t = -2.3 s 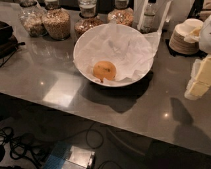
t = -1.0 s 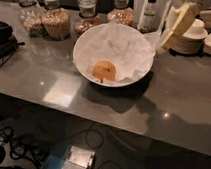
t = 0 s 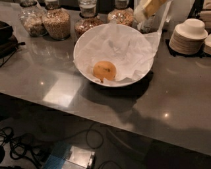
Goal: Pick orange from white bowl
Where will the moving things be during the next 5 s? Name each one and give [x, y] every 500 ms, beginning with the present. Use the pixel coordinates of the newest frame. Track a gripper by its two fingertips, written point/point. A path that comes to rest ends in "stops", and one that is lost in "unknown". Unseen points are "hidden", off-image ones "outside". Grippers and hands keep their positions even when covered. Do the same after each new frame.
robot gripper: [137, 20]/[150, 0] [106, 39]/[118, 2] [95, 54]/[105, 13] [94, 68]/[101, 27] [94, 81]/[97, 42] [105, 72]/[112, 32] [109, 70]/[115, 29] [109, 67]/[115, 32] [107, 61]/[110, 41] [110, 66]/[114, 38] [117, 67]/[119, 34]

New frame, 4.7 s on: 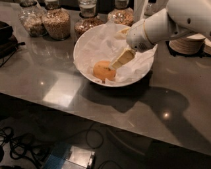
robot gripper: [111, 68]/[115, 37] [117, 66]/[118, 35] [117, 64]/[114, 36] [115, 62]/[113, 38] [112, 57]/[111, 45] [111, 54]/[110, 48] [110, 59]/[109, 47] [114, 68]/[112, 40] [113, 68]/[111, 41] [112, 76]/[109, 50] [111, 81]/[109, 55]

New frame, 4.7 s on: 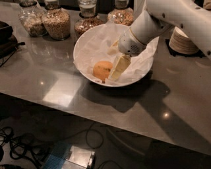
orange: [105, 71] [105, 71] [105, 71] [105, 71] [105, 71] [104, 71] [104, 71] [104, 70] [105, 67] [106, 65] [106, 60]
robot gripper: [111, 79]/[108, 53] [111, 82]/[109, 57] [113, 78]/[112, 52] [113, 71]/[114, 45] [111, 70]/[112, 43] [107, 72]/[109, 46] [106, 76]/[107, 51] [104, 80]/[107, 55] [104, 77]/[106, 56] [104, 75]/[105, 55] [105, 71]/[107, 50]

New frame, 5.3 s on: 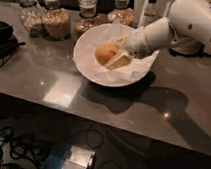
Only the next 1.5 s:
orange: [107, 55] [109, 56] [100, 73] [92, 87]
robot gripper: [106, 67]/[108, 45] [109, 72]/[109, 43] [102, 93]/[99, 55] [95, 111]/[89, 67]

